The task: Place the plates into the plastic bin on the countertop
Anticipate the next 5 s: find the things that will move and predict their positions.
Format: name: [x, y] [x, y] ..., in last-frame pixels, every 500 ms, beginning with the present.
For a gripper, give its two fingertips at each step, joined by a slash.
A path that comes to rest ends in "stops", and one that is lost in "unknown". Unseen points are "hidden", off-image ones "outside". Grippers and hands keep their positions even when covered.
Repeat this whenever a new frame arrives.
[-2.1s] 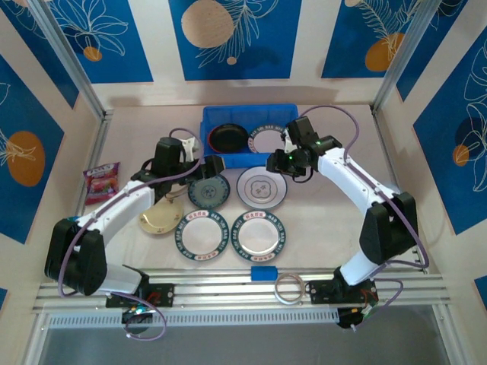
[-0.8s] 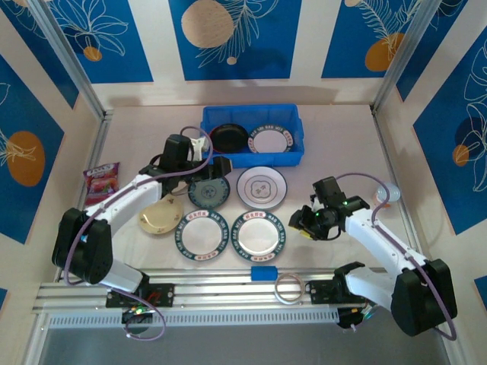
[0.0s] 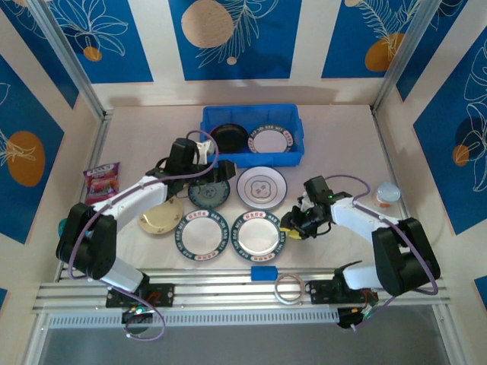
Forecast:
white plate with green rim: [258, 236] [258, 236] [256, 231] [254, 222] [252, 200] [250, 166] [249, 155] [253, 139] [260, 126] [263, 130] [266, 134]
robot's left gripper: [220, 175]/[236, 171] [221, 177]/[236, 173] [222, 178]/[238, 175] [224, 171]/[240, 167] [223, 164]/[236, 160] [225, 162]/[229, 160] [226, 157]/[227, 157] [235, 123]/[235, 122] [243, 123]/[244, 122] [255, 126]/[255, 126] [254, 131]/[254, 130]
robot's right gripper: [282, 229]/[289, 234] [278, 233]/[284, 236] [278, 233]/[279, 234] [280, 232]/[280, 232] [276, 182]/[276, 183] [275, 170]/[275, 170] [270, 162]/[280, 171] [293, 144]/[305, 157] [296, 139]/[309, 152] [296, 138]/[308, 151] [292, 136]/[305, 149]

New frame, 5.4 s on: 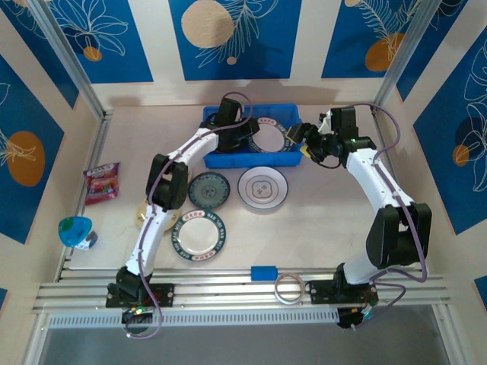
robot's left gripper: [251, 132]/[258, 129] [246, 133]/[258, 129] [244, 135]/[257, 132] [244, 136]/[257, 134] [236, 136]/[251, 137] [225, 190]/[238, 189] [229, 194]/[241, 193] stops
robot's right gripper: [289, 136]/[302, 149] [290, 139]/[303, 151] [290, 139]/[303, 151] [289, 140]/[302, 151] [285, 163]/[298, 170] [287, 193]/[296, 198] [285, 196]/[291, 200] [282, 195]/[288, 200] [280, 195]/[284, 198] [279, 195]/[282, 197] [279, 195]/[279, 195]

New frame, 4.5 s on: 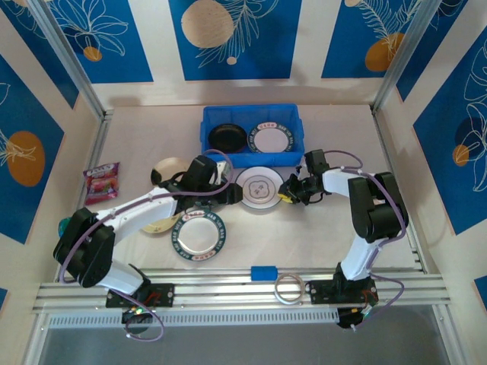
white plate with floral centre: [259, 188] [260, 191] [260, 191] [256, 184] [254, 174] [257, 148] [259, 123] [262, 122] [266, 126] [271, 130] [269, 132]
robot's left gripper: [230, 197]/[242, 196] [230, 197]/[241, 196] [225, 190]/[236, 188] [230, 183]/[236, 180] [232, 178]/[233, 178] [228, 154]/[229, 154] [238, 121]/[239, 121] [243, 124]/[244, 124] [248, 127]/[249, 126] [256, 130]/[256, 129] [252, 132]/[258, 128]
robot's right gripper: [280, 195]/[282, 197] [279, 195]/[279, 195] [284, 200]/[284, 201] [278, 188]/[279, 188] [278, 186]/[278, 186] [292, 158]/[299, 165] [304, 143]/[311, 151] stops

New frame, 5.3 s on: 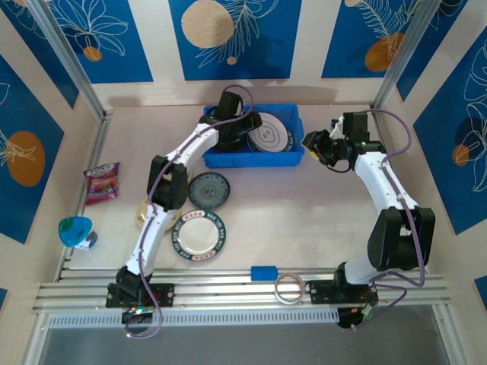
robot's left gripper: [251, 128]/[260, 123] [251, 137]/[261, 132] [248, 138]/[262, 134] [246, 138]/[261, 135] [244, 130]/[260, 128] [225, 134]/[242, 133] [203, 184]/[219, 181] [193, 207]/[209, 204] [188, 218]/[204, 214] stops
robot's right gripper: [304, 144]/[311, 152] [304, 144]/[312, 151] [303, 144]/[311, 152] [303, 144]/[310, 152] [301, 143]/[309, 150] [272, 155]/[279, 159] [245, 194]/[250, 195] [234, 206]/[240, 207] [227, 224]/[231, 225] [222, 224]/[228, 224] [218, 225]/[224, 225]

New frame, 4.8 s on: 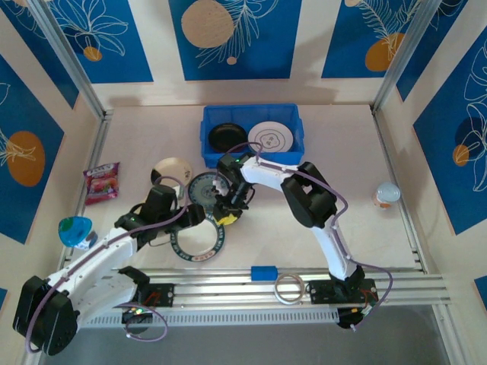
white plate with green rim: [197, 236] [197, 236] [201, 238] [209, 233] [228, 197] [231, 172] [233, 164] [237, 146] [244, 128] [250, 123] [258, 129]
robot's left gripper: [188, 218]/[202, 213] [189, 219]/[203, 214] [189, 217]/[202, 212] [191, 206]/[205, 202] [199, 180]/[212, 177] [206, 170]/[213, 166] [211, 161]/[212, 160] [216, 139]/[217, 139] [226, 118]/[227, 117] [233, 118]/[234, 117] [243, 122]/[244, 122]
robot's right gripper: [219, 225]/[225, 224] [217, 226]/[223, 226] [218, 228]/[218, 227] [234, 228]/[235, 228] [256, 192]/[256, 192] [255, 174]/[255, 174] [258, 171]/[259, 171] [286, 147]/[294, 152] [298, 147]/[305, 153] [302, 142]/[309, 149] [301, 141]/[307, 148]

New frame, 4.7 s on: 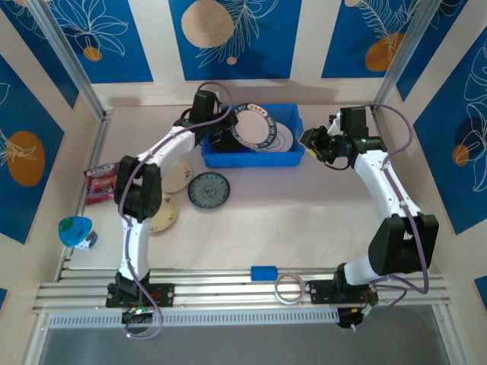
white plate with green rim: [253, 126] [263, 132] [267, 136] stops
robot's left gripper: [236, 120]/[237, 120] [247, 128]/[248, 127] [252, 131]/[253, 131] [246, 136]/[256, 131] [246, 133]/[257, 128] [249, 132]/[260, 128] [239, 114]/[251, 110] [218, 163]/[230, 160] [204, 186]/[215, 182] [200, 190]/[211, 186] [201, 192]/[212, 187]
robot's right gripper: [302, 142]/[309, 148] [300, 142]/[306, 149] [299, 144]/[306, 151] [294, 148]/[301, 154] [293, 150]/[300, 156] [288, 148]/[295, 153] [267, 155]/[274, 159] [244, 178]/[249, 181] [228, 192]/[235, 195] [228, 198]/[234, 201] [226, 196]/[232, 198]

